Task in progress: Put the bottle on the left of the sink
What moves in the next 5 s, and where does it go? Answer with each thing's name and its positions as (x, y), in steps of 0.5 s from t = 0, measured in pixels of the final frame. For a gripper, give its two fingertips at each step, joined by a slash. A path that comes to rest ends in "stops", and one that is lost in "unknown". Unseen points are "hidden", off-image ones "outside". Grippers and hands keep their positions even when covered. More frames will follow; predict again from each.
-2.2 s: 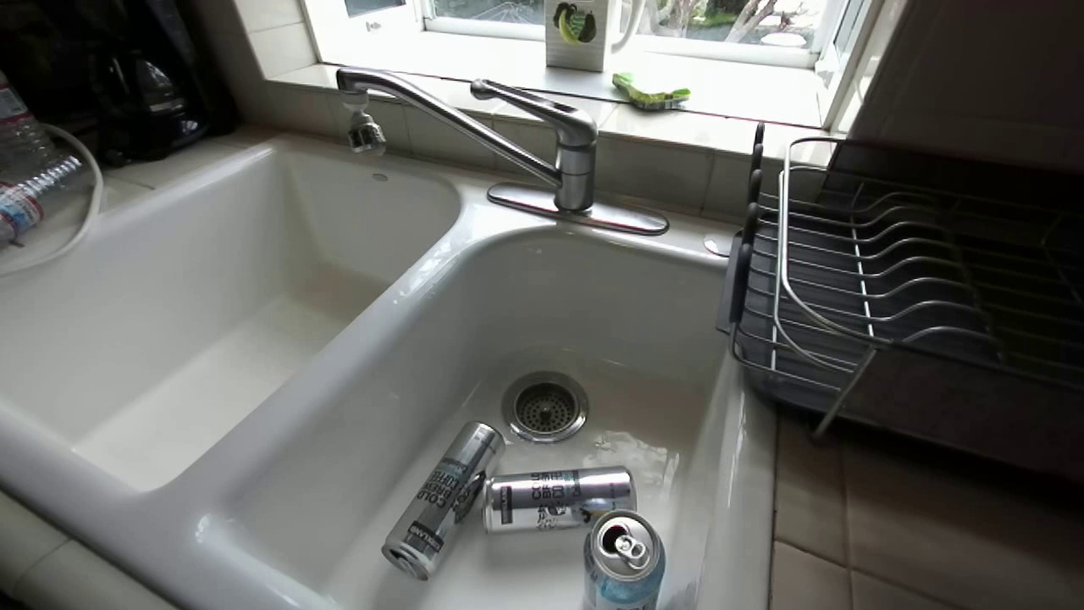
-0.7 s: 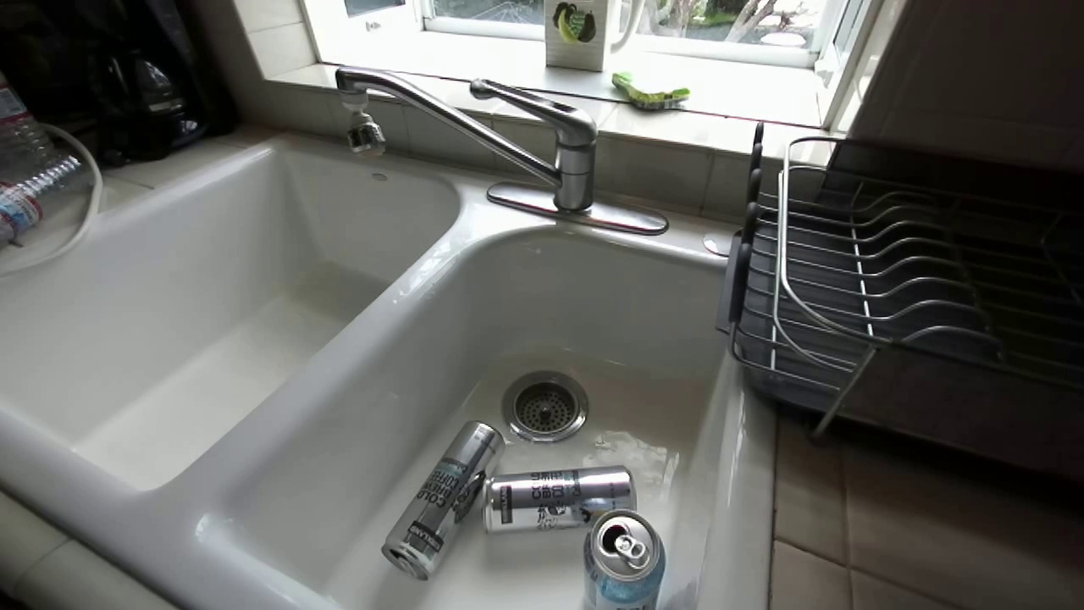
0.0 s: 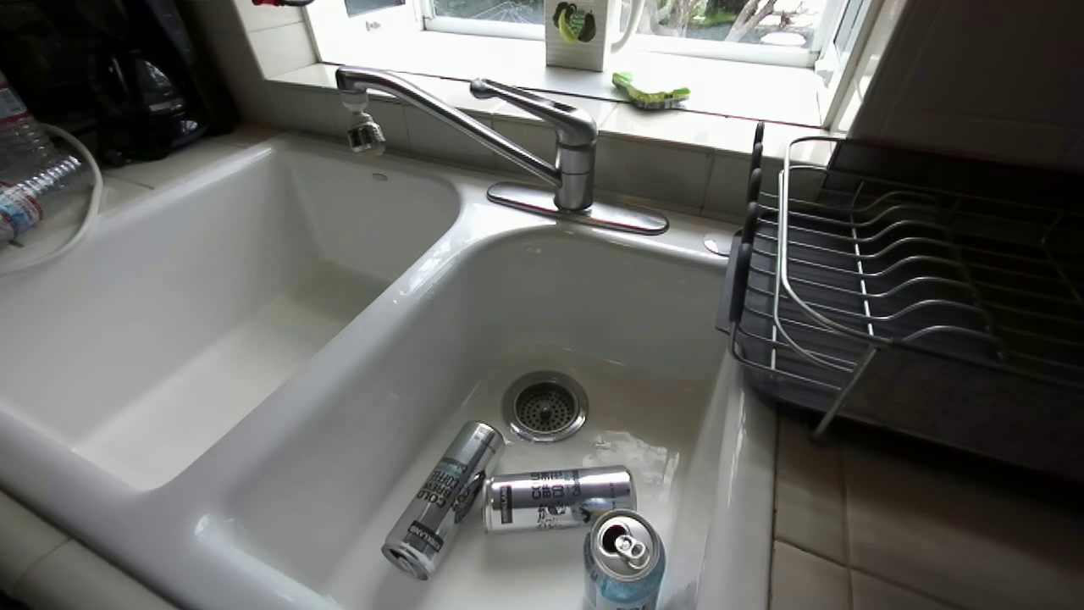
blue soap bottle: hidden hidden (149, 80) (157, 93) (168, 109) (173, 116) (173, 118) (178, 117) (185, 114) stops
gripper: outside (201, 40)/(138, 40) (188, 80)/(130, 86) (198, 113)/(145, 119) (203, 130)/(154, 136) (206, 135)/(159, 141) (210, 130)/(148, 138) (216, 116)/(153, 124) (244, 104)/(180, 109) (242, 90)/(171, 91) (222, 30)/(134, 17)

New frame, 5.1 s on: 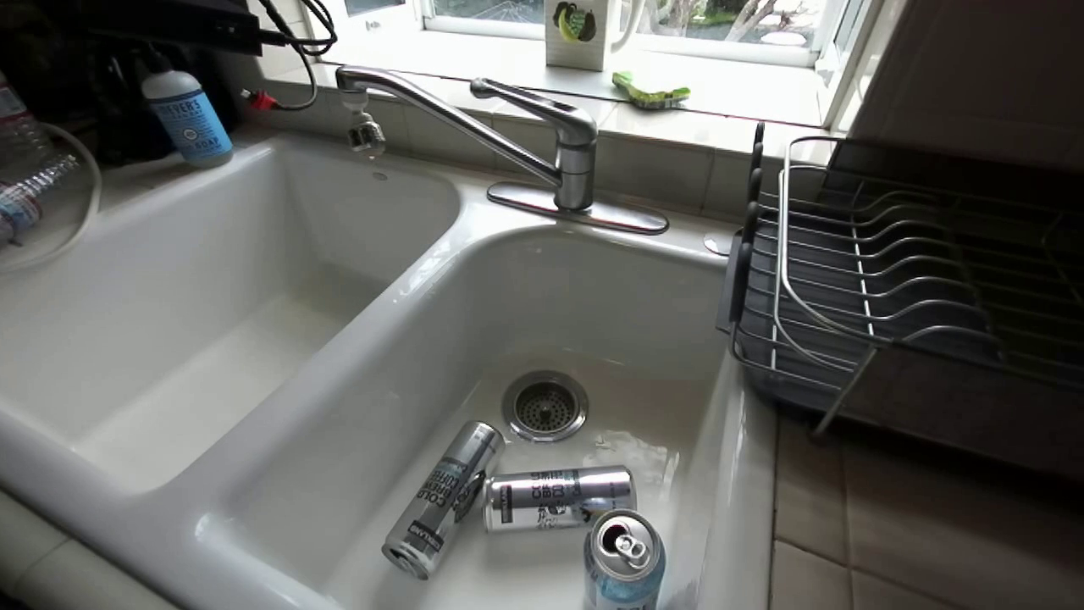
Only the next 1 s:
gripper: (219, 24)/(130, 9) (196, 67)/(103, 38) (149, 54)/(48, 16)

